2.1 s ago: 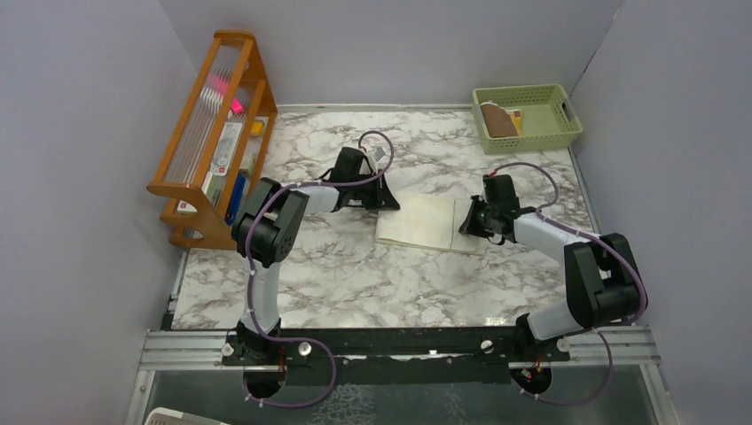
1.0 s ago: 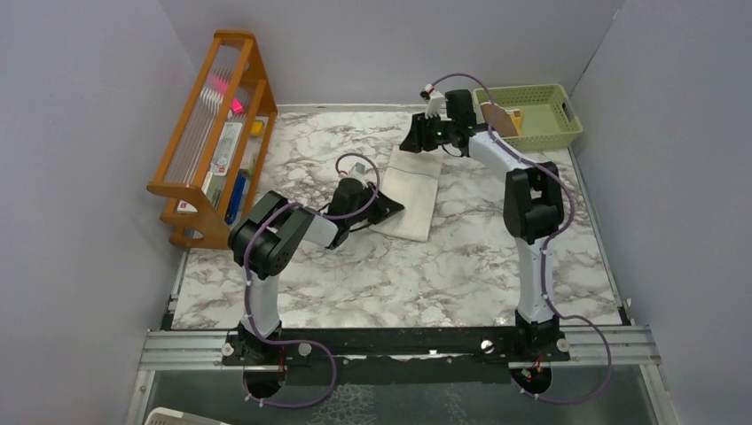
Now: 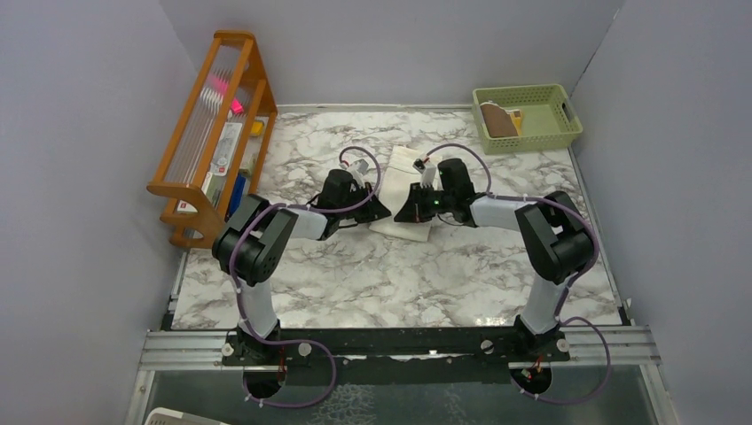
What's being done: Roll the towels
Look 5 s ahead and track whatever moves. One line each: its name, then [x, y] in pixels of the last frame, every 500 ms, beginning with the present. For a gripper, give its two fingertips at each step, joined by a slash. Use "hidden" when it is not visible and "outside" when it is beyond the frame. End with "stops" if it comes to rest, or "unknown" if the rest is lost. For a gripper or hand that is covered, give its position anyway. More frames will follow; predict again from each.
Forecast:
white towel: [409, 194] [409, 194] [408, 194] [403, 198] [403, 198] [403, 198] [403, 198] [397, 208] [392, 214] stops
robot's left gripper: [390, 213]/[390, 213] [385, 217]/[385, 217] [383, 218]/[383, 218] [364, 205]/[367, 204] [335, 200]/[341, 198] [330, 210]/[336, 208] [330, 211]/[337, 209] [333, 207]/[339, 206] [338, 207]/[344, 205] [357, 210]/[359, 210] [373, 231]/[373, 231]
robot's right gripper: [395, 219]/[396, 218] [407, 233]/[408, 233] [429, 233]/[430, 233] [401, 201]/[411, 191] [393, 247]/[396, 226] [384, 242]/[384, 229] [387, 242]/[387, 235] [379, 245]/[379, 244] [375, 247]/[375, 246] stops

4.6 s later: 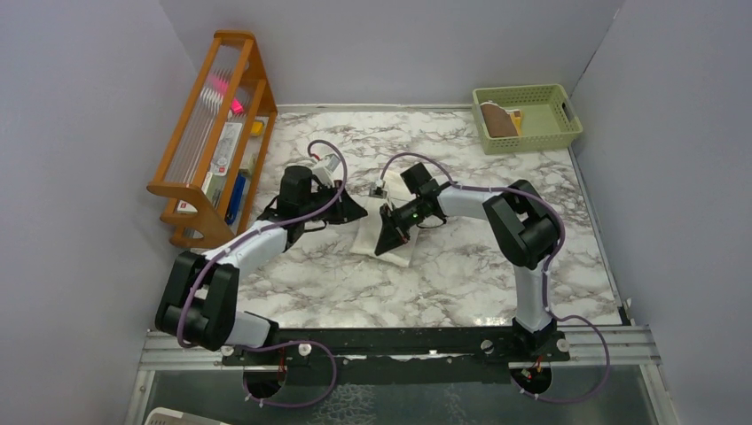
robot's left gripper: [366, 212]/[367, 212] [373, 237]/[373, 237] [358, 234]/[358, 234] [366, 219]/[366, 219] [373, 231]/[373, 231] [376, 239]/[376, 239] [372, 236]/[372, 236] stops
robot's right gripper: [375, 253]/[375, 252] [375, 251]/[375, 250] [378, 248]/[378, 248] [379, 243]/[380, 242] [380, 241]/[380, 240] [381, 239]/[381, 238] [382, 233]/[384, 231] [377, 211]/[384, 198] [377, 230]/[378, 229] [393, 250]/[394, 249] [392, 249]/[396, 244]

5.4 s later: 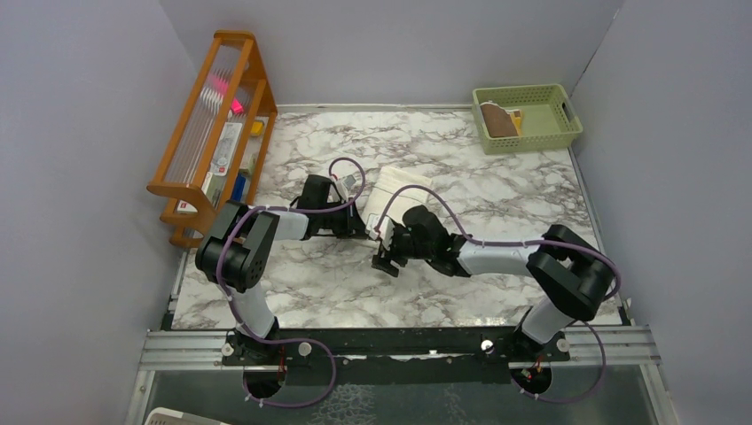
white towel: [395, 209] [395, 209] [398, 209] [401, 210] [403, 209] [403, 207] [403, 205] [404, 201] stops
robot's left gripper: [371, 234]/[371, 234] [371, 234]/[371, 234] [358, 212]/[358, 212] [359, 208]/[359, 208] [382, 216]/[382, 216] [391, 225]/[391, 225] [393, 228]/[393, 228] [395, 220]/[395, 220] stops
robot's right gripper: [372, 263]/[379, 239] [381, 245]/[384, 234] [382, 238]/[383, 236] [393, 231]/[394, 230] [395, 236]/[395, 236] [395, 234]/[396, 234] [395, 233]/[396, 233] [393, 222]/[404, 224] [389, 235]/[400, 203] [396, 240]/[401, 214] [397, 228]/[401, 211]

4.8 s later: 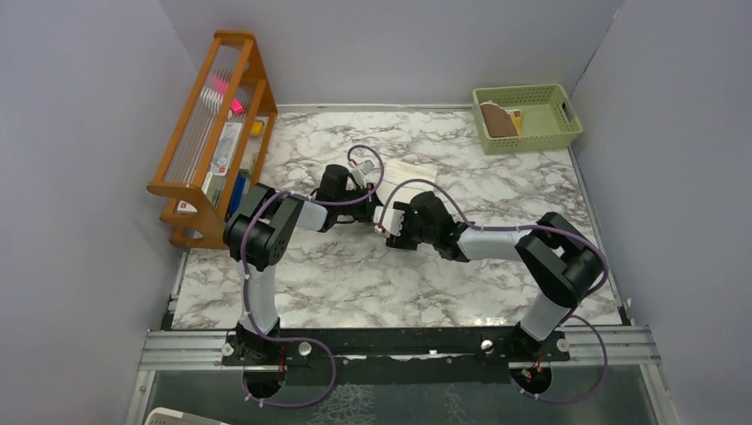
white towel: [404, 197] [403, 194] [395, 203] [389, 217] stops
robot's left gripper: [392, 216]/[392, 216] [389, 214]/[389, 214] [363, 180]/[363, 180] [371, 214]/[371, 214] [378, 224]/[378, 224] stops
robot's right gripper: [397, 234]/[401, 213] [398, 221]/[400, 217] [385, 234]/[385, 232] [383, 239]/[384, 239] [386, 238]/[387, 239] [381, 229]/[390, 231] [404, 156]/[422, 143] [394, 209]/[414, 179] [405, 186]/[436, 161] [386, 231]/[406, 200] [383, 251]/[394, 224]

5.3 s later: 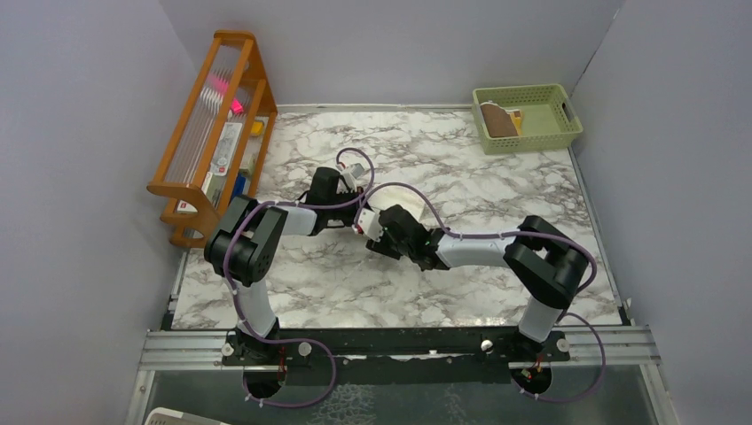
white towel: [390, 217] [383, 218] [376, 218] [375, 218] [378, 218] [378, 216] [377, 215] [374, 211] [370, 205] [367, 201] [373, 208]
robot's left gripper: [380, 220]/[380, 220] [361, 200]/[361, 200] [353, 195]/[353, 195] [361, 203]/[361, 203] [371, 219]/[371, 219] [371, 215]/[371, 215] [372, 214]/[372, 214] [372, 213]/[372, 213] [366, 208]/[366, 208] [341, 192]/[343, 191] [356, 214]/[367, 209]
robot's right gripper: [386, 242]/[393, 226] [383, 237]/[388, 229] [377, 227]/[381, 222] [378, 230]/[381, 230] [378, 230]/[383, 231] [383, 219]/[404, 207] [374, 239]/[385, 208] [378, 236]/[384, 213] [378, 220]/[384, 206] [377, 214]/[385, 206] [379, 213]/[385, 213]

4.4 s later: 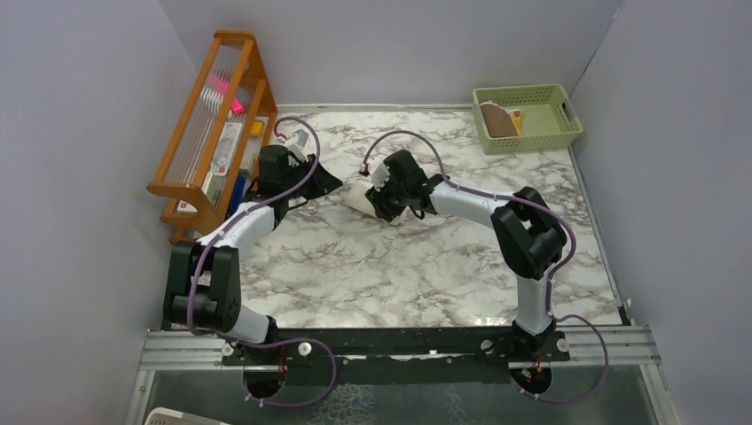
white towel: [367, 200] [373, 207] [378, 213] [379, 213] [380, 216] [378, 211] [374, 198] [373, 187] [376, 181] [379, 180] [380, 175]
robot's left gripper: [340, 183]/[342, 183] [356, 214]/[364, 211] [361, 214]/[374, 207] [361, 212]/[375, 206] [364, 203]/[380, 195] [369, 203]/[377, 198] [364, 190]/[369, 189] [380, 162]/[382, 163] [384, 155]/[383, 158] [391, 158]/[390, 160] [389, 150]/[387, 154]
robot's right gripper: [377, 215]/[385, 205] [380, 212]/[387, 211] [375, 220]/[380, 222] [376, 220]/[380, 223] [377, 224]/[381, 227] [377, 226]/[381, 229] [388, 208]/[394, 208] [404, 201]/[405, 186] [401, 200]/[397, 181] [390, 199]/[381, 176] [388, 202]/[378, 186]

